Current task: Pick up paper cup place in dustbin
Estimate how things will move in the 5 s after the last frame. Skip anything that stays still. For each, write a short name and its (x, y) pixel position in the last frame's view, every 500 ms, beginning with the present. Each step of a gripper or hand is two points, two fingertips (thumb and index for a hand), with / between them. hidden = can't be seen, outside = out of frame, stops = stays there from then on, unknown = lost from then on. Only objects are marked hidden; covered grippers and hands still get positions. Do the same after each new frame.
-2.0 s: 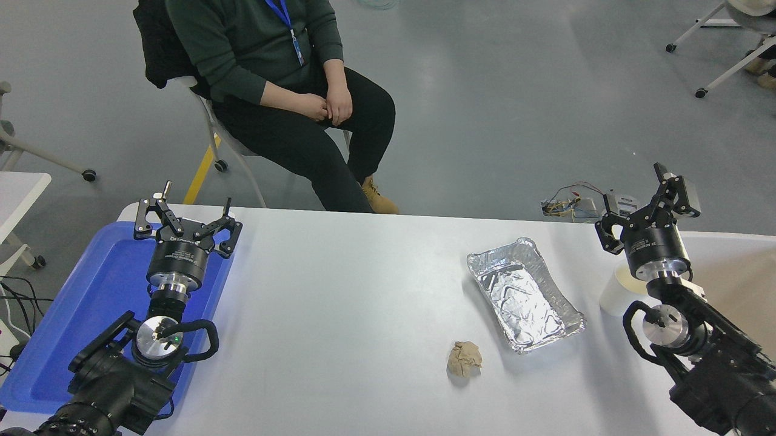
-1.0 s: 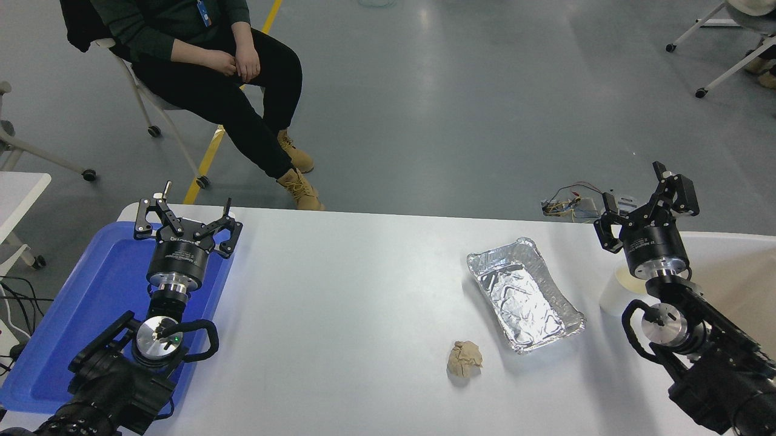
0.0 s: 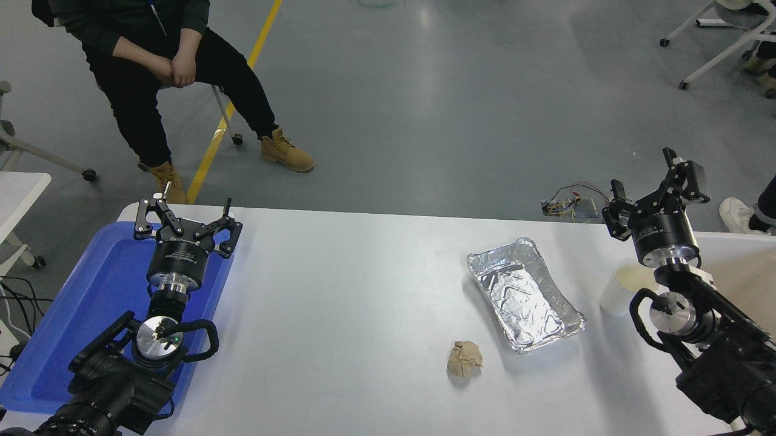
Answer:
human hand on the left: (175, 70)/(171, 85) (175, 79)/(168, 88) (185, 81)/(179, 92) (189, 81)/(184, 92) stops
human hand on the right: (173, 78)/(179, 87) (182, 58)/(193, 70) (197, 55)/(206, 68) (203, 54)/(211, 68) stops
robot's right gripper: (660, 148)/(612, 177) (680, 131)/(632, 163) (665, 93)/(634, 138) (609, 107)/(618, 147) (589, 141)/(626, 164) (607, 148)/(656, 161) (626, 147)/(685, 156) (622, 169)/(685, 173) (620, 200)/(682, 200) (634, 242)/(695, 244) (638, 278)/(696, 284)

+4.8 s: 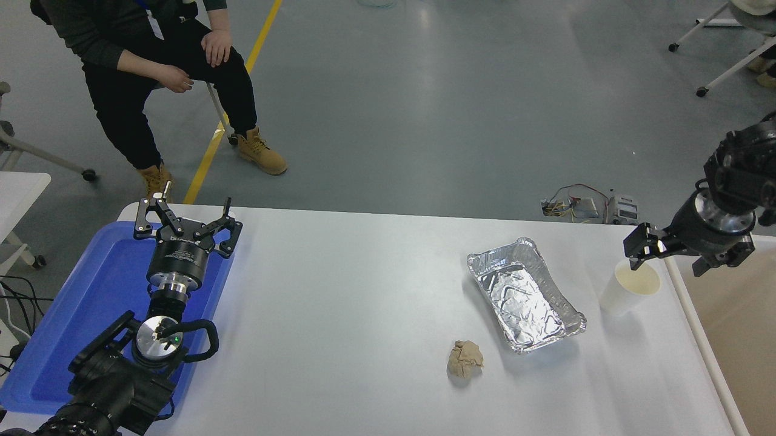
white paper cup: (629, 287) (629, 287) (629, 287) (629, 287) (629, 288) (629, 289) (632, 261) (672, 200) (707, 165) (727, 171) (751, 183)
robot's right gripper: (638, 272)/(697, 277) (646, 282)/(702, 289) (650, 284)/(704, 292) (648, 288)/(683, 294) (651, 296)/(669, 299) (655, 299)/(655, 299) (652, 268)/(652, 268) (698, 204)/(698, 204) (735, 172)/(735, 172) (742, 172)/(742, 172) outside

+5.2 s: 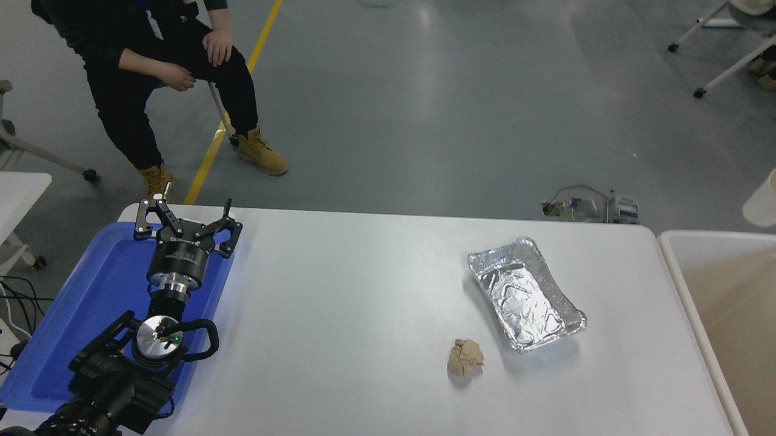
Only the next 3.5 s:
white paper cup: (774, 197) (775, 238) (772, 279) (770, 289) (767, 294) hidden hidden hidden
human hand on the left: (194, 79)/(187, 90) (194, 80)/(187, 91) (194, 80)/(187, 91) (189, 70)/(184, 81) (183, 68)/(177, 79) (176, 76)/(169, 86) stops
robot's right gripper: outside outside outside outside outside (775, 293)/outside (759, 224)/outside (691, 168)/(739, 191)

